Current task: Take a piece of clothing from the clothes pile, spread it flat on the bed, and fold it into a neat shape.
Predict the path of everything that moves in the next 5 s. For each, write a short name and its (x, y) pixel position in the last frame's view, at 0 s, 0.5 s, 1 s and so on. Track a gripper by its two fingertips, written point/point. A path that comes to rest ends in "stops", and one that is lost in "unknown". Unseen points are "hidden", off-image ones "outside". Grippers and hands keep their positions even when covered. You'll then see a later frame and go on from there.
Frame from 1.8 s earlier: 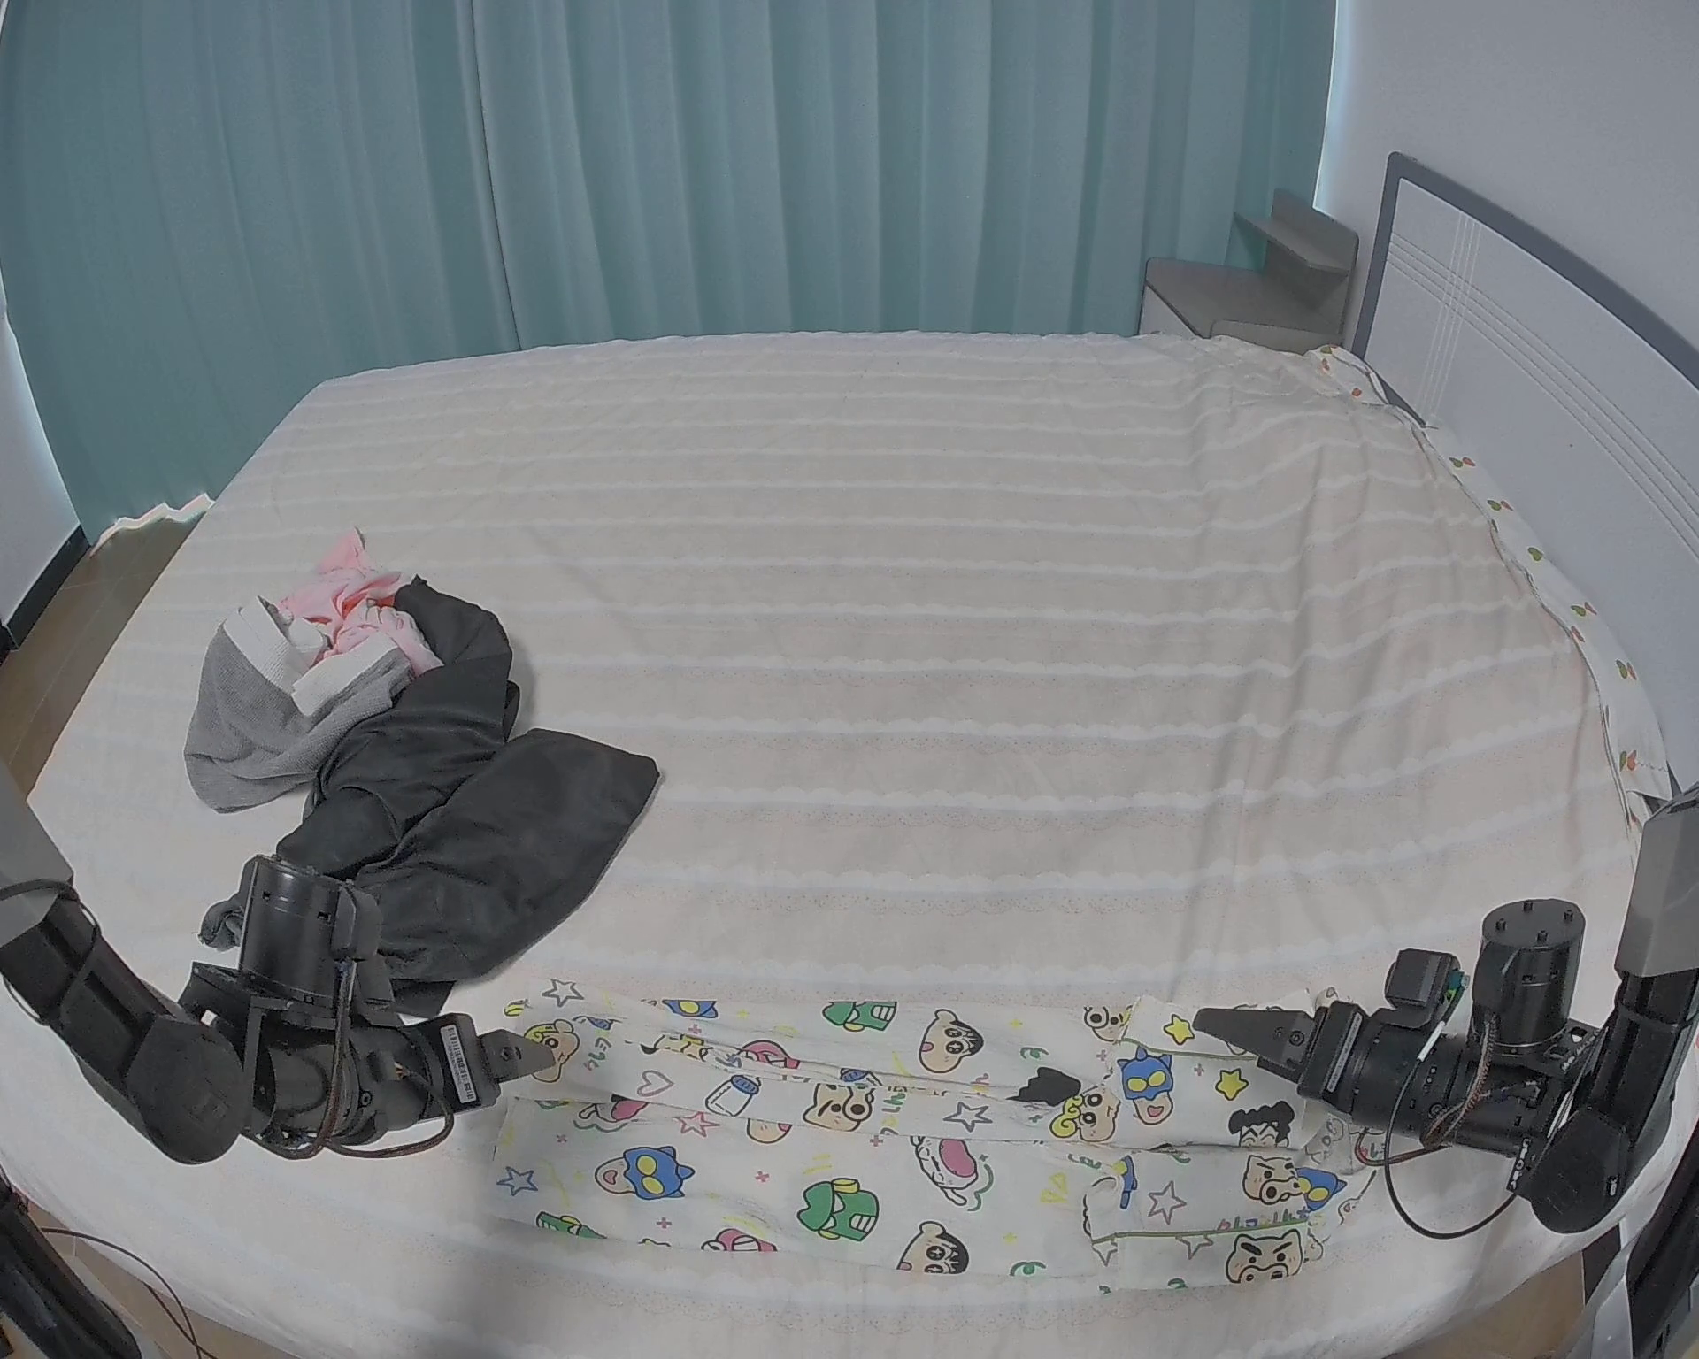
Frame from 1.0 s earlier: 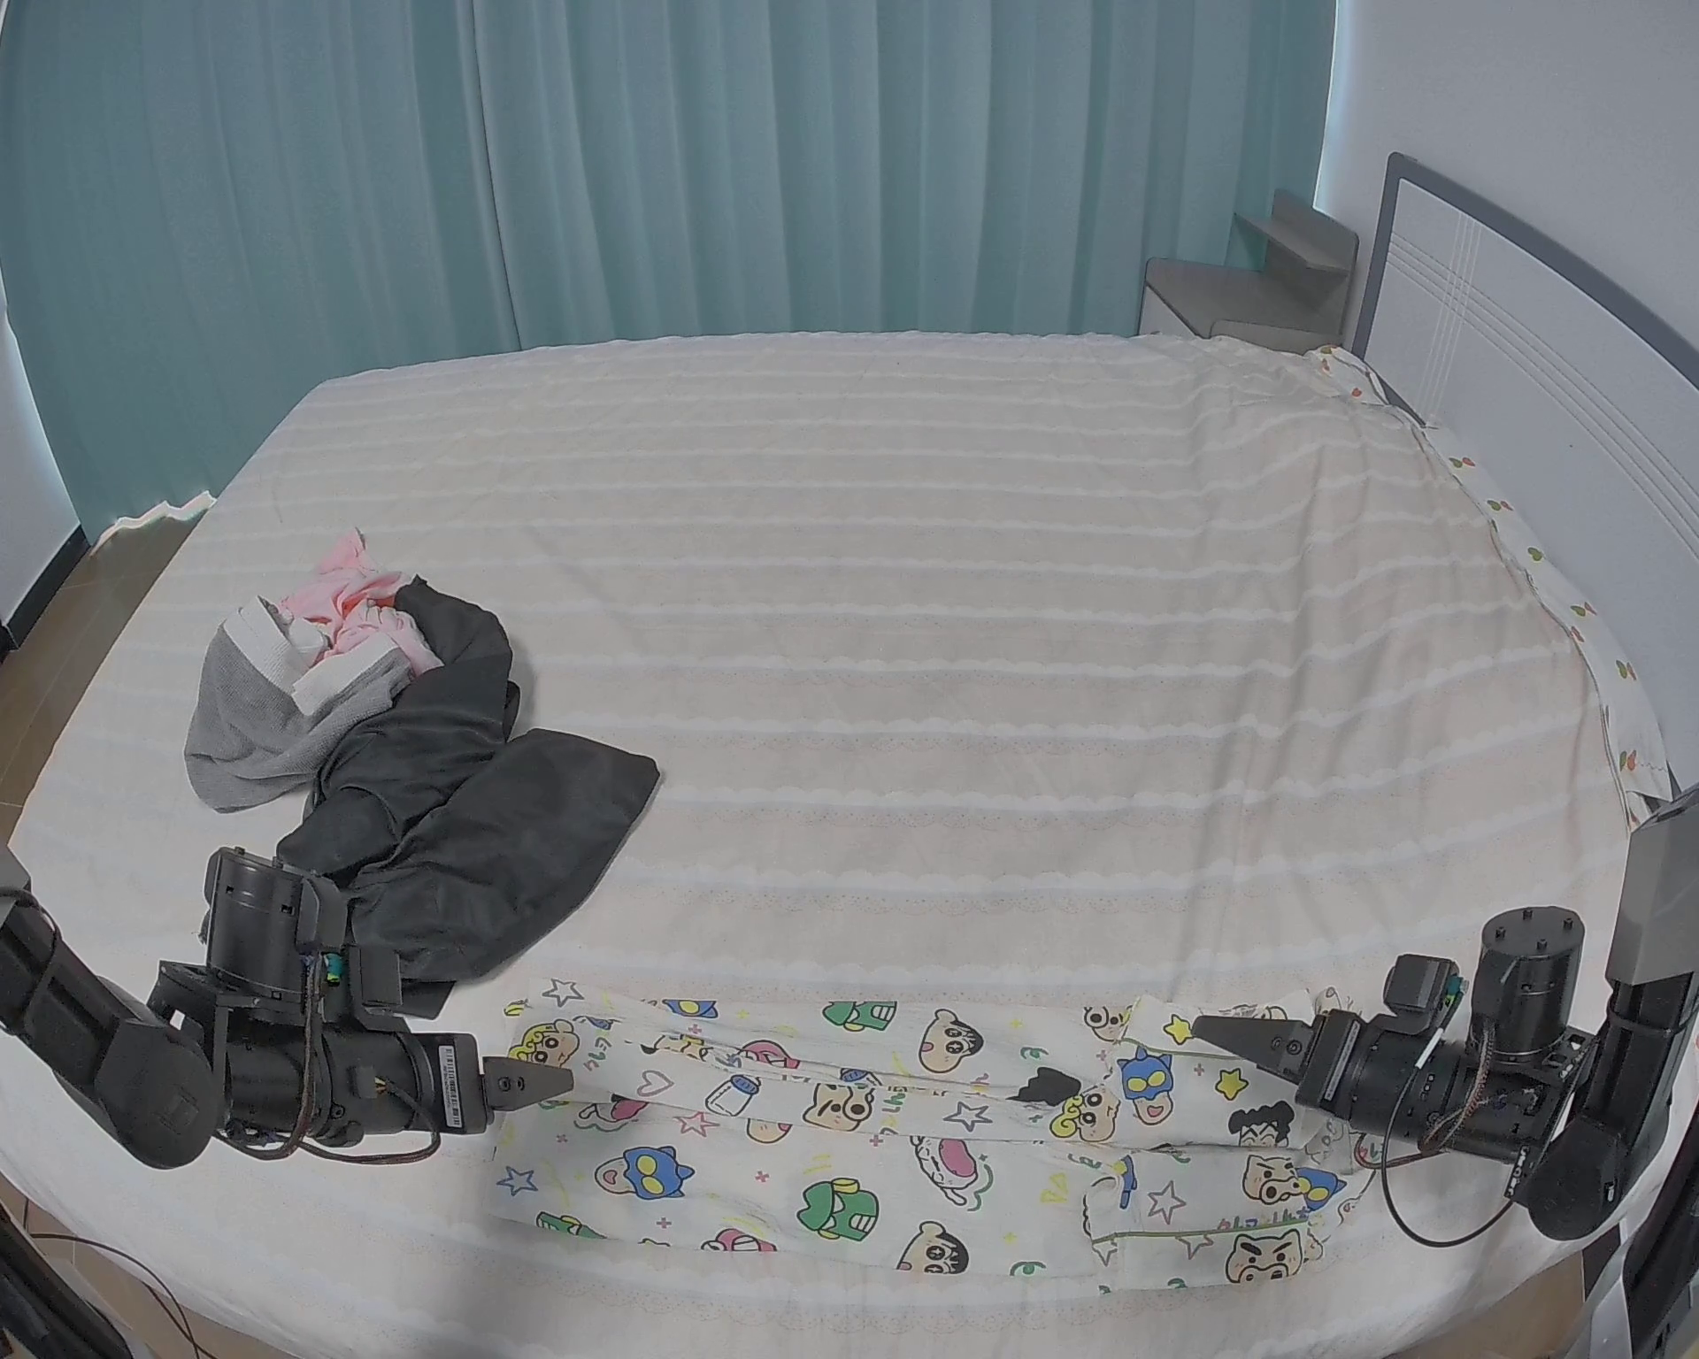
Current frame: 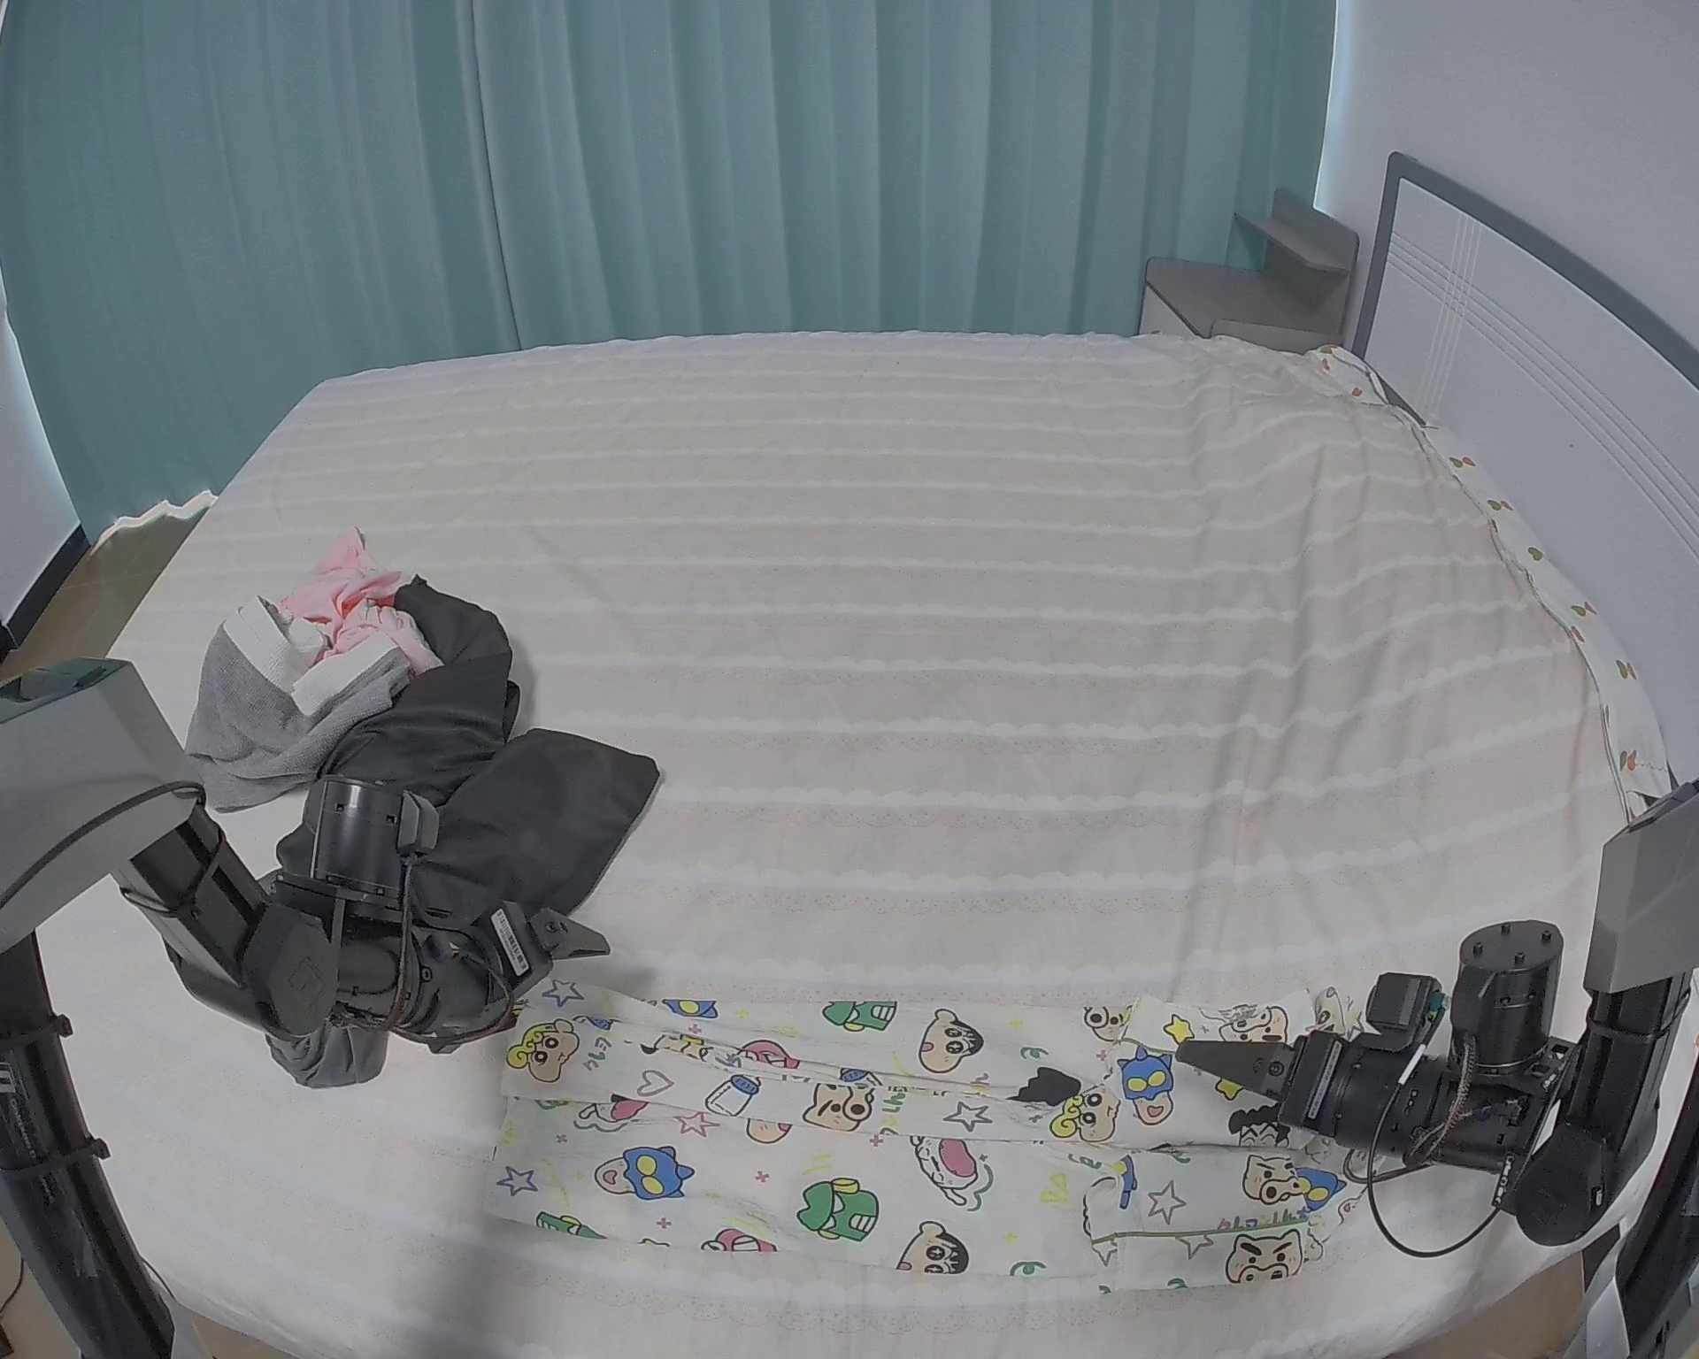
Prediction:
robot's left gripper: (513, 1012)/(598, 942) (558, 1002)/(598, 971) (558, 997)/(562, 995) (551, 967)/(554, 964) (513, 985)/(516, 982) (519, 1020)/(523, 1019) (516, 1029)/(568, 1013) (476, 1061)/(575, 1040) (513, 1082)/(612, 1067) (553, 1110)/(560, 1109) (512, 1088)/(519, 1087)

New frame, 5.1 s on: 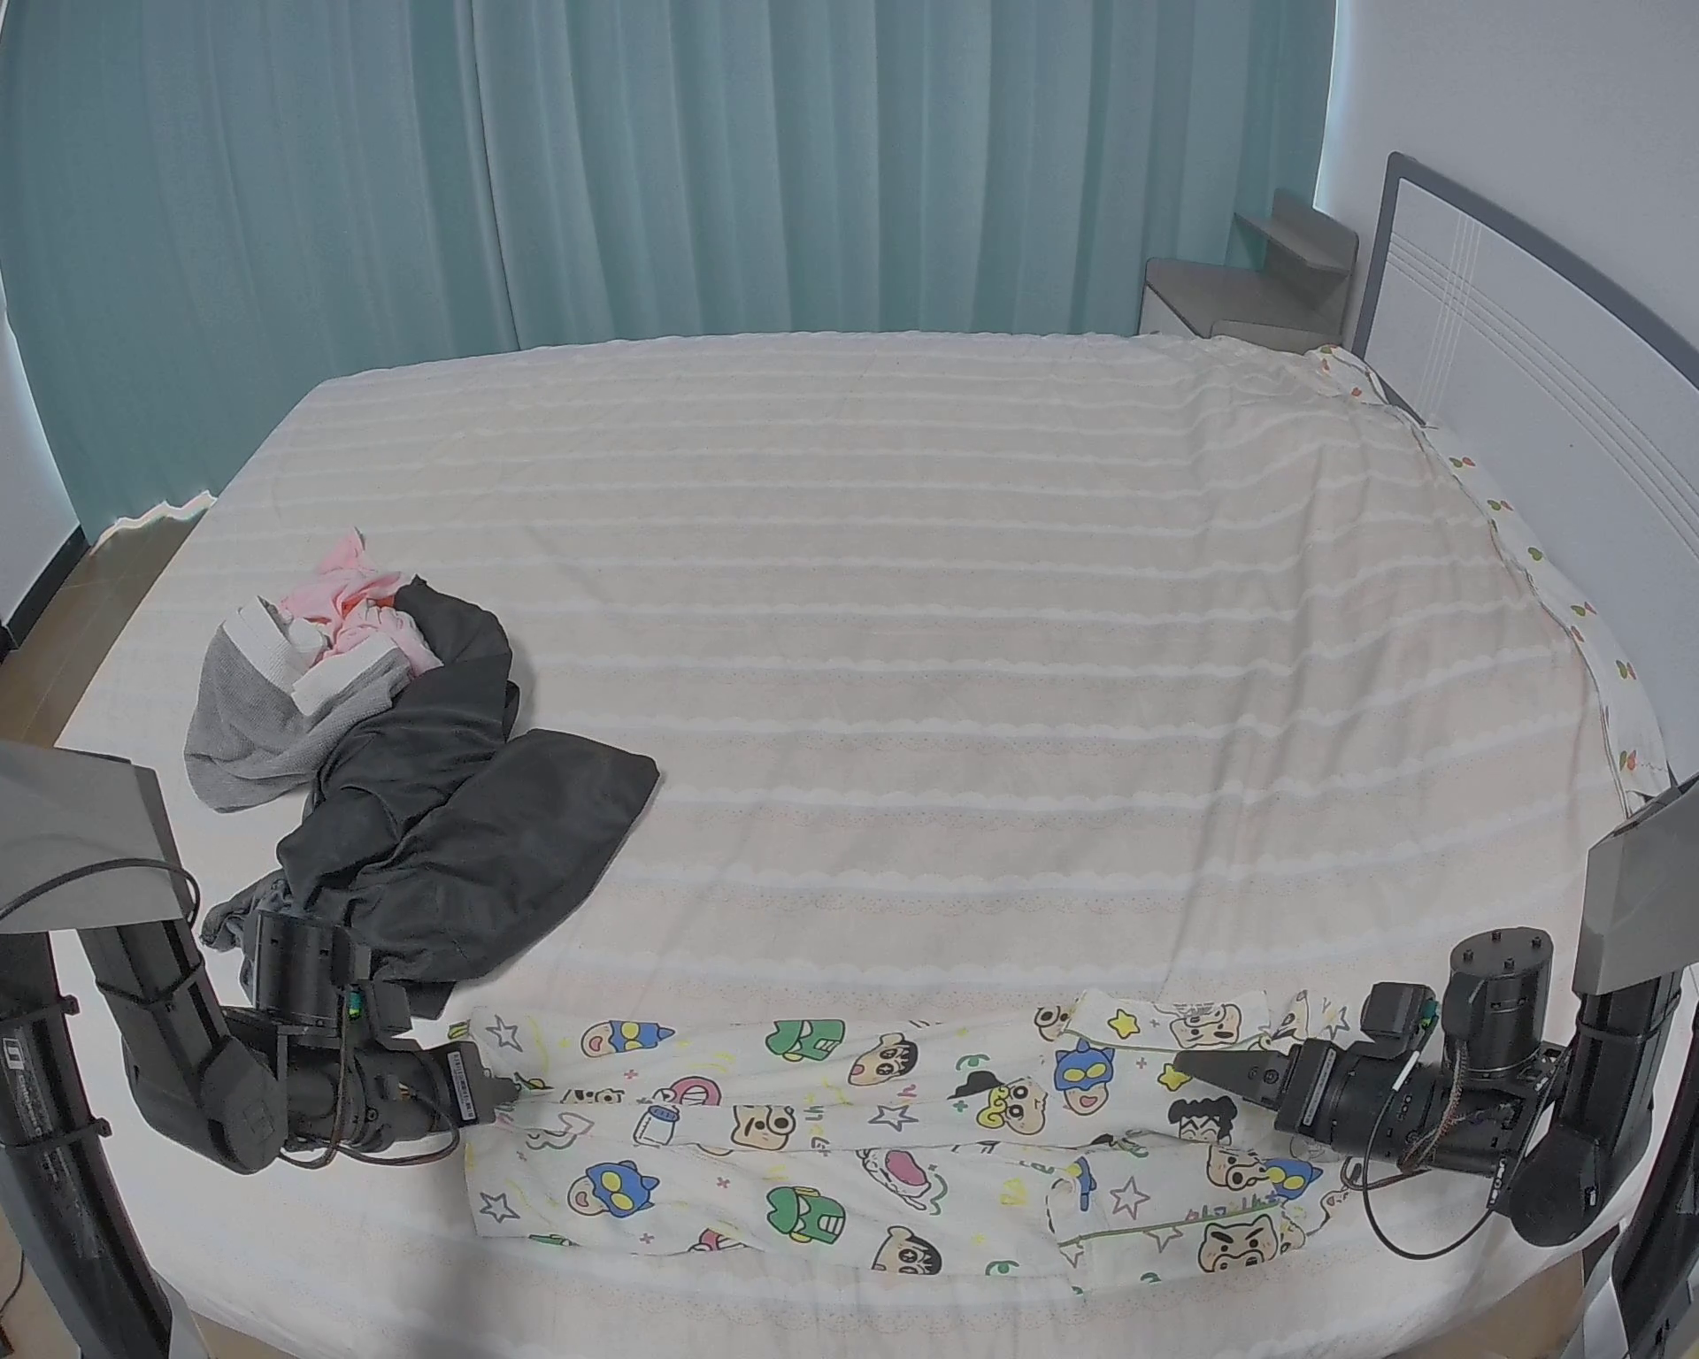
white cartoon-print shirt: (908, 1139) (842, 1132) (762, 1125) (767, 1123) (836, 1115) (934, 1094) (956, 1109) (961, 1136) (959, 1129) (955, 1090) (952, 1064)
robot's left gripper: (500, 1087)/(507, 1085) (415, 1051)/(420, 1048) (320, 1019)/(323, 1015) (385, 1008)/(389, 1003) (644, 952)/(653, 948) (987, 928)/(999, 923) (1065, 976)/(1078, 971) (992, 983)/(1160, 928) (739, 995)/(885, 935) (550, 1111)/(645, 1041) (530, 1119)/(619, 1051)
robot's right gripper: (1181, 1048)/(1248, 1078) (1185, 1040)/(1252, 1071) (1186, 1040)/(1252, 1071) (1186, 1040)/(1253, 1071) (1192, 1035)/(1257, 1068) (1208, 1021)/(1271, 1058) (1210, 1013)/(1273, 1051) (1214, 1008)/(1276, 1046) (1216, 1004)/(1278, 1041) (1158, 1036)/(1234, 1055) (1098, 1008)/(1178, 1020)

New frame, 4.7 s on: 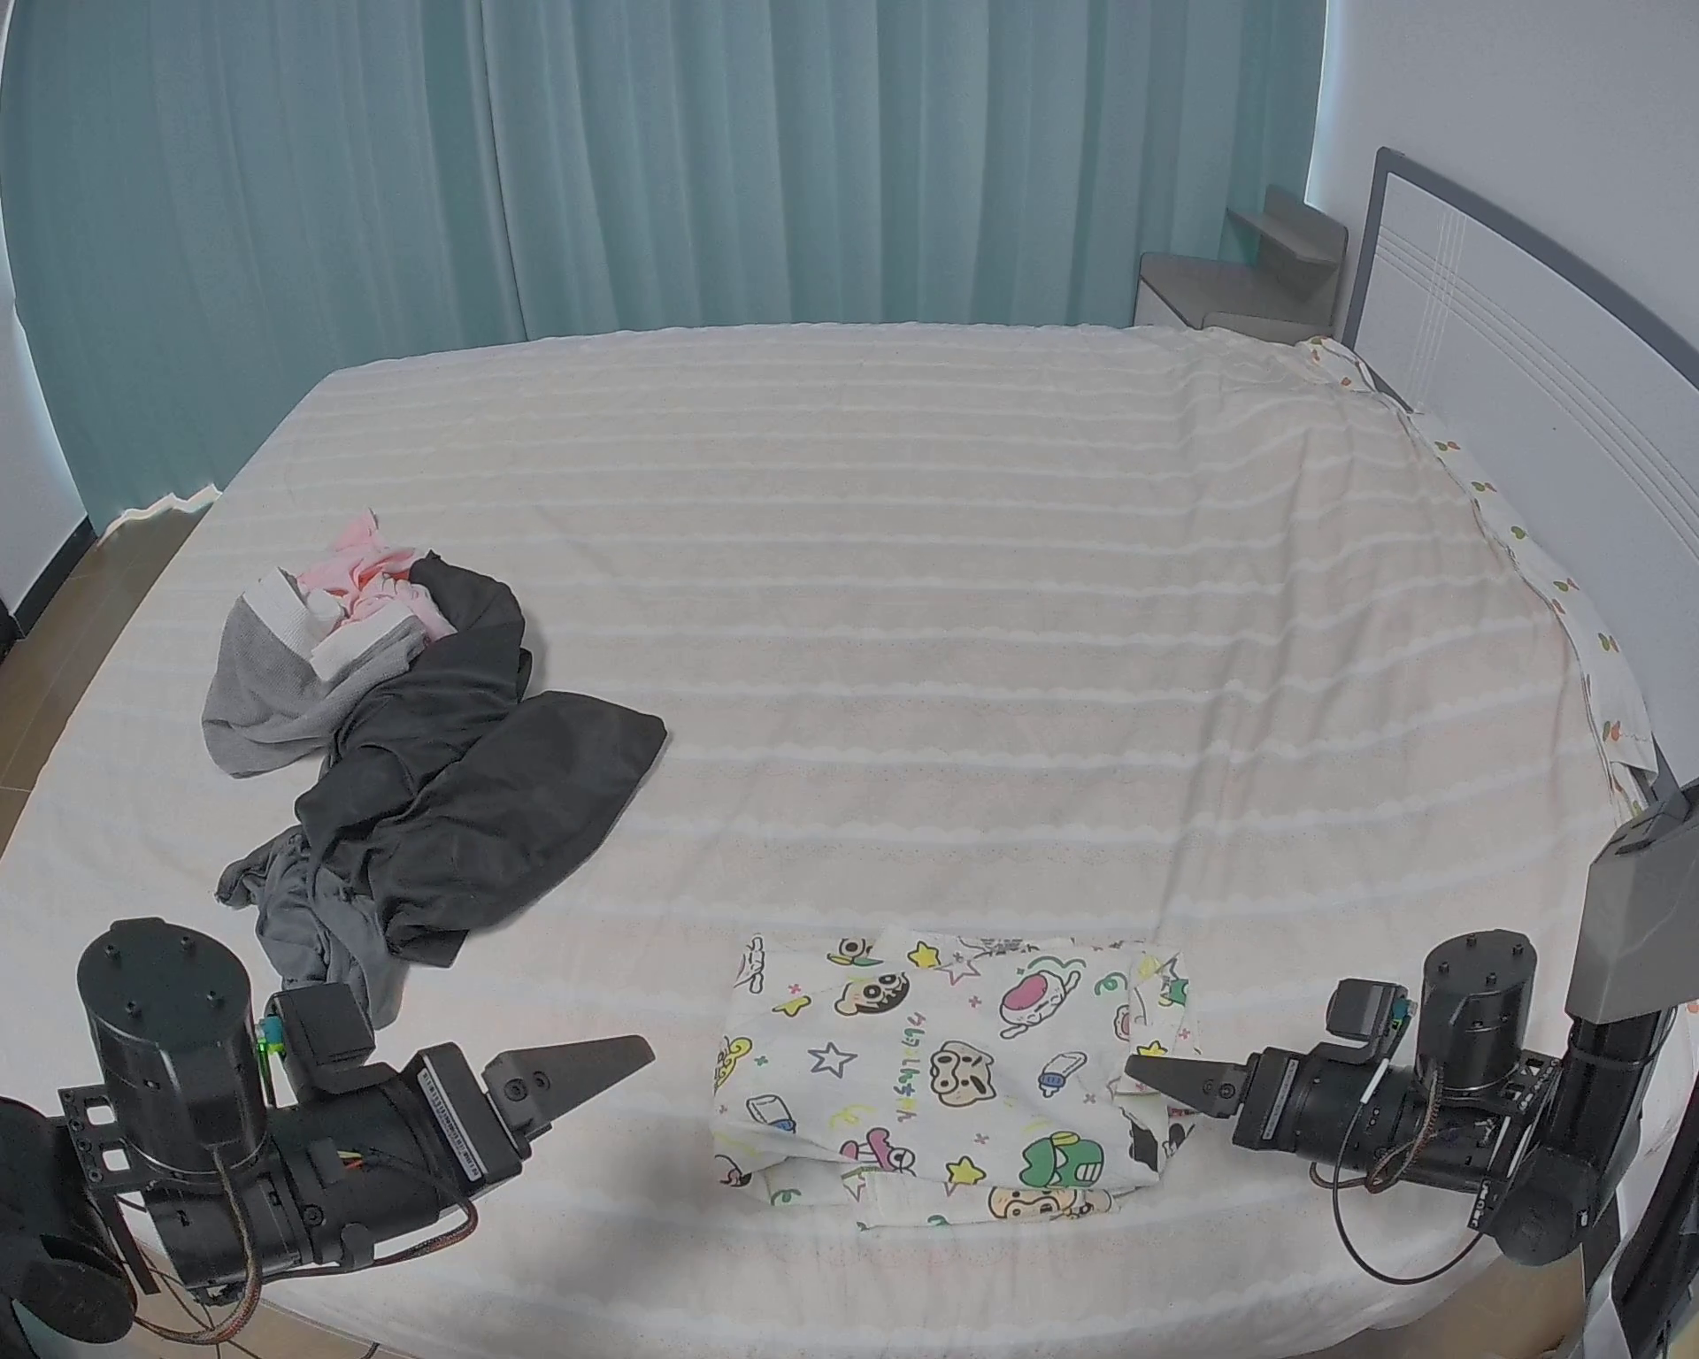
white cartoon-print shirt: (953, 1078) (952, 1058) (950, 1040) (951, 1040) (959, 1038) stops
robot's right gripper: (1137, 1049)/(1215, 1064) (1079, 1002)/(1162, 1017) (1035, 984)/(1121, 1002) (1069, 1004)/(1080, 1006) (1134, 986)/(1137, 987) (1168, 962)/(1171, 963) (1164, 984)/(1176, 988) (1108, 901)/(1188, 930) (1086, 906)/(1153, 929) (1152, 888)/(1156, 889) (1161, 880)/(1175, 886)

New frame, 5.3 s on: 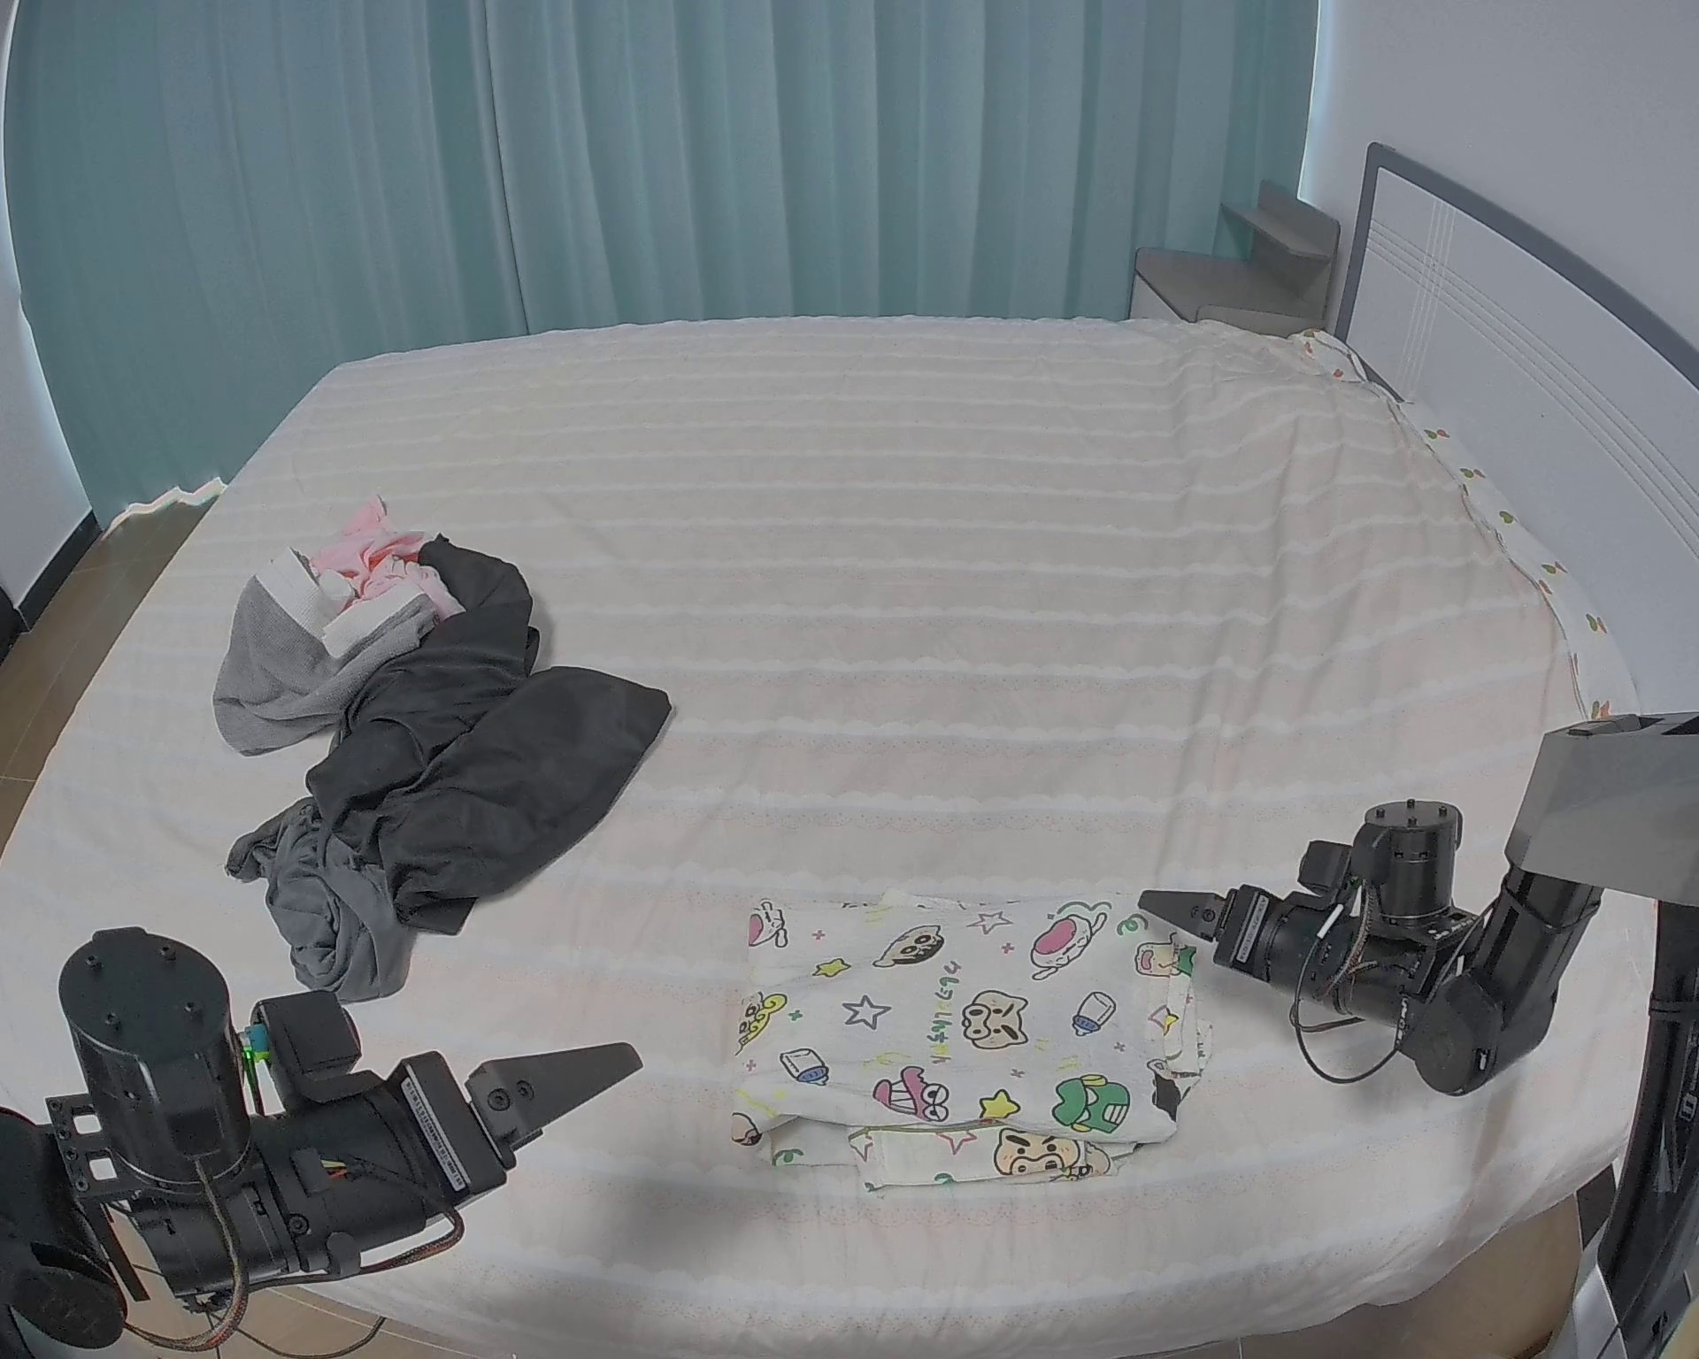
robot's left gripper: (531, 1124)/(620, 1057) (531, 1124)/(620, 1058) (531, 1123)/(620, 1056) (531, 1123)/(620, 1056) (531, 1124)/(620, 1057) (538, 1134)/(631, 1067) (609, 1112)/(717, 1056) (707, 1026)/(807, 992) (739, 1021)/(832, 987) (773, 1019)/(866, 983) (821, 1020)/(830, 1017)
robot's right gripper: (1144, 887)/(1219, 921) (1131, 1019)/(1210, 1033) (1082, 1097)/(1134, 1096) (1142, 1123)/(1146, 1123) (1161, 1150)/(1164, 1150) (1130, 1140)/(1215, 1140) (1168, 1055)/(1246, 1068) (1168, 1001)/(1239, 1029) (1168, 991)/(1232, 1024) (1109, 1009)/(1176, 1036) (1114, 1030)/(1118, 1031)

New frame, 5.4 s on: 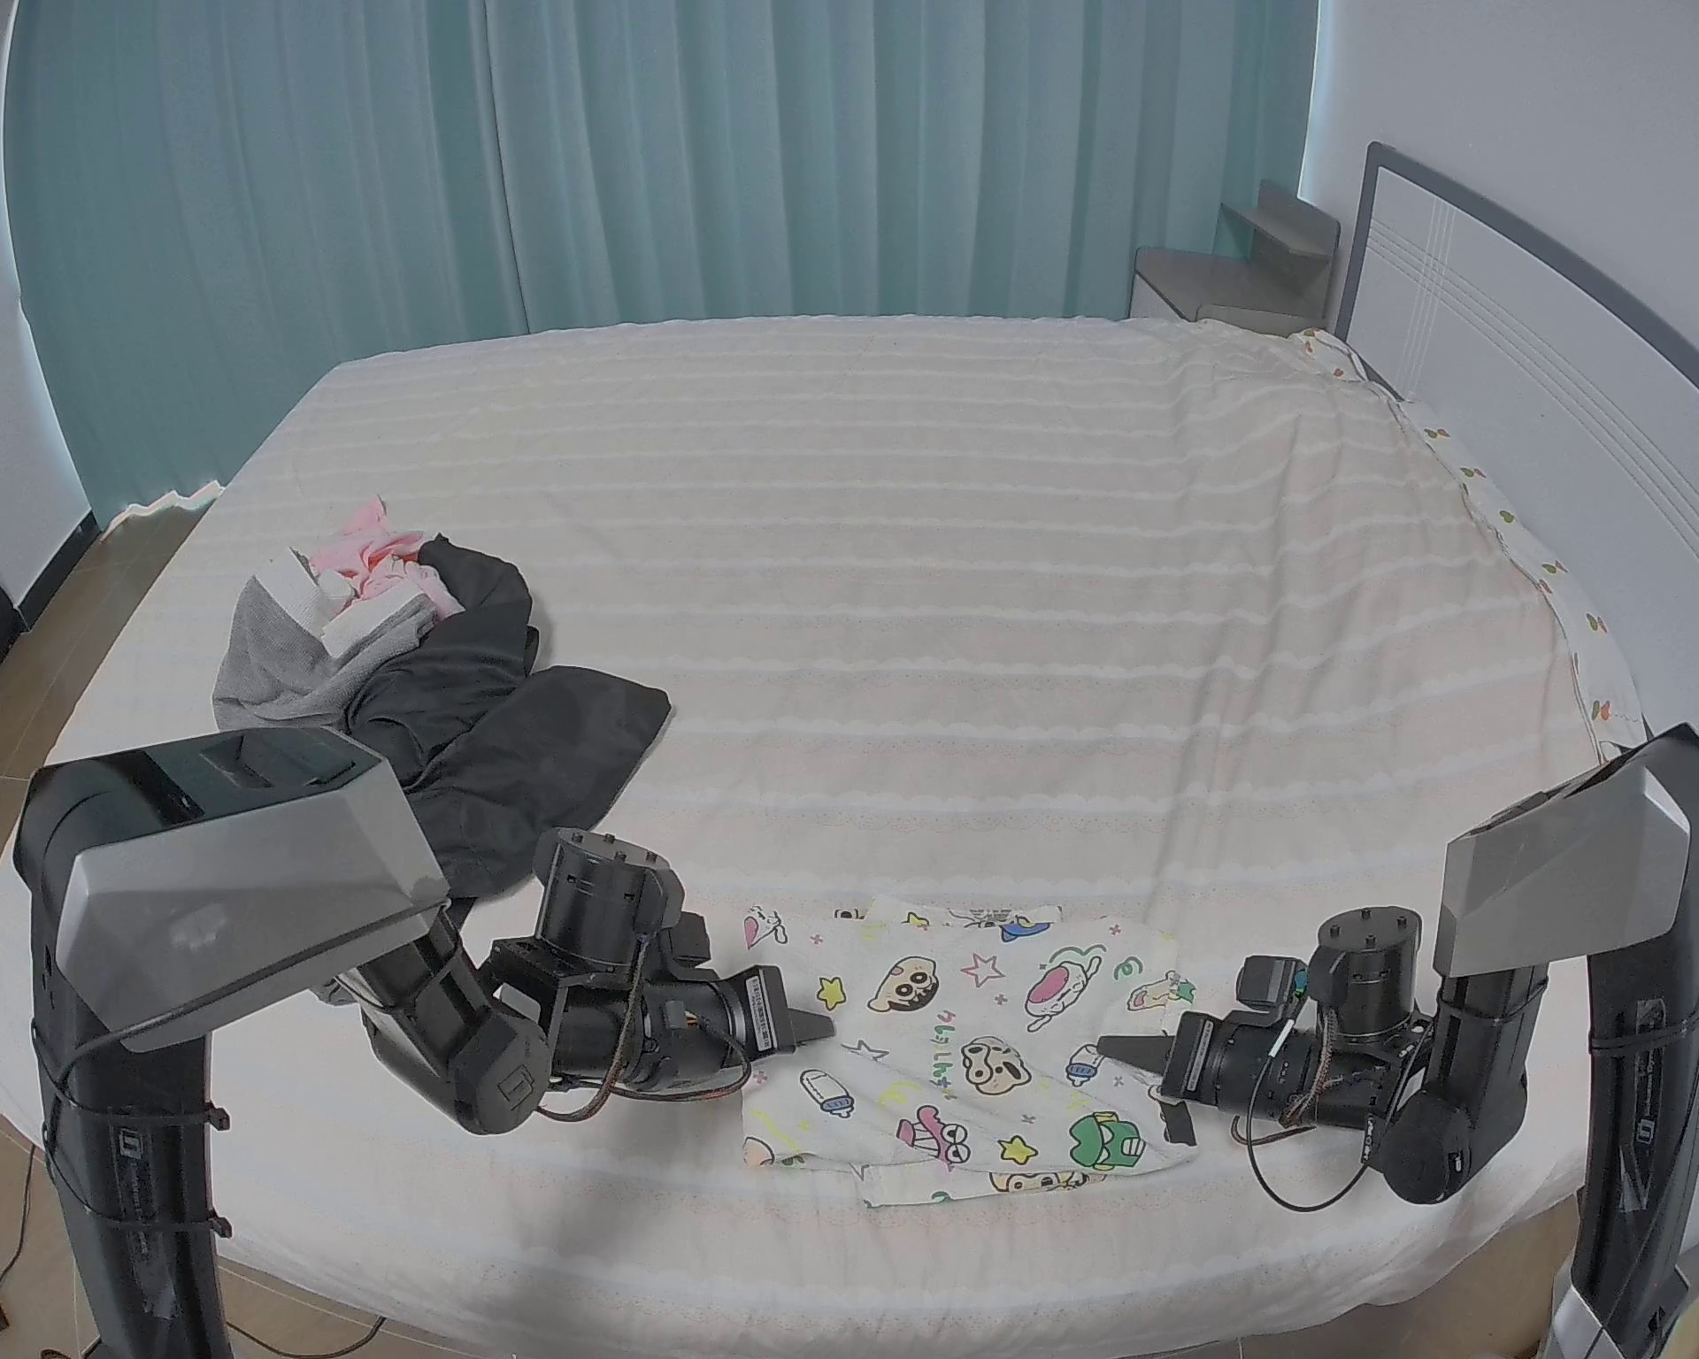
white cartoon-print shirt: (964, 1054) (964, 1054) (942, 1059) (929, 1072) (920, 1088) (923, 1104) stops
robot's left gripper: (816, 1021)/(825, 1018) (810, 1008)/(820, 1004) (792, 1018)/(801, 1014) (774, 1034)/(783, 1030) (762, 1052)/(771, 1048) (766, 1074)/(775, 1070) (712, 1102)/(814, 1065) (599, 1031)/(691, 984) (419, 945)/(478, 900) (200, 1031)/(184, 1044) (103, 1132)/(163, 1237)
robot's right gripper: (1101, 1031)/(1106, 1033) (1099, 1030)/(1103, 1031) (1080, 1034)/(1084, 1035) (1057, 1046)/(1062, 1047) (1044, 1065)/(1049, 1065) (1049, 1074)/(1053, 1075) (1030, 1068)/(1107, 1080) (1171, 987)/(1238, 1019) (1381, 870)/(1422, 918) (1526, 972)/(1546, 990) (1593, 1197)/(1641, 1090)

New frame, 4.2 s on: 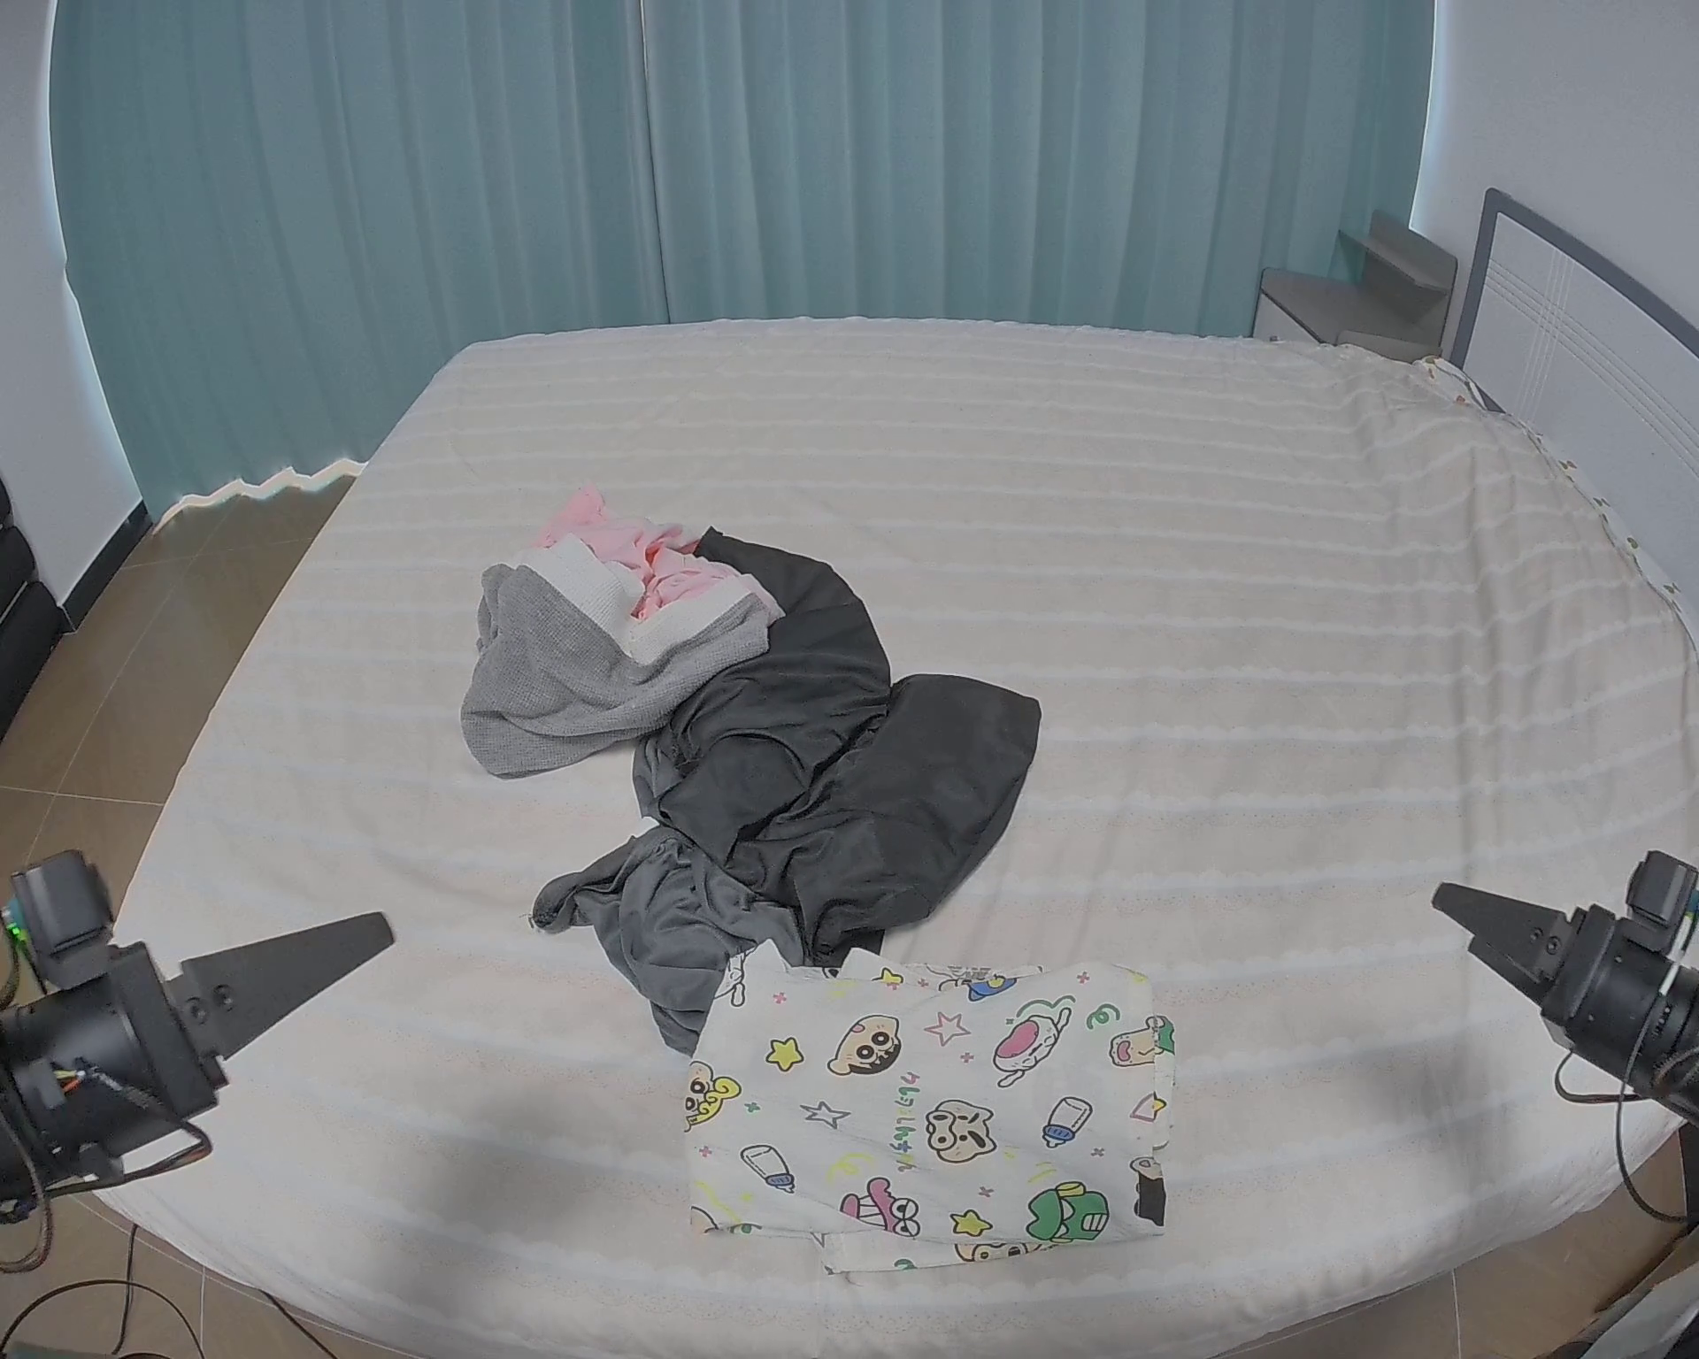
robot's left gripper: (332, 964)/(366, 931) (141, 1100)/(120, 1161) (93, 1128)/(192, 1201) (74, 1147)/(189, 1185) (88, 1151)/(211, 1202) stops
robot's right gripper: (1443, 881)/(1476, 927) (1578, 1070)/(1592, 1046) (1579, 1188)/(1659, 1083) (1589, 1155)/(1678, 1073) (1596, 1145)/(1685, 1069) (1612, 1129)/(1694, 1063) (1611, 1129)/(1693, 1063) (1612, 1128)/(1694, 1063) (1607, 1134)/(1690, 1064) (1605, 1136)/(1692, 1062) (1594, 1144)/(1689, 1069)

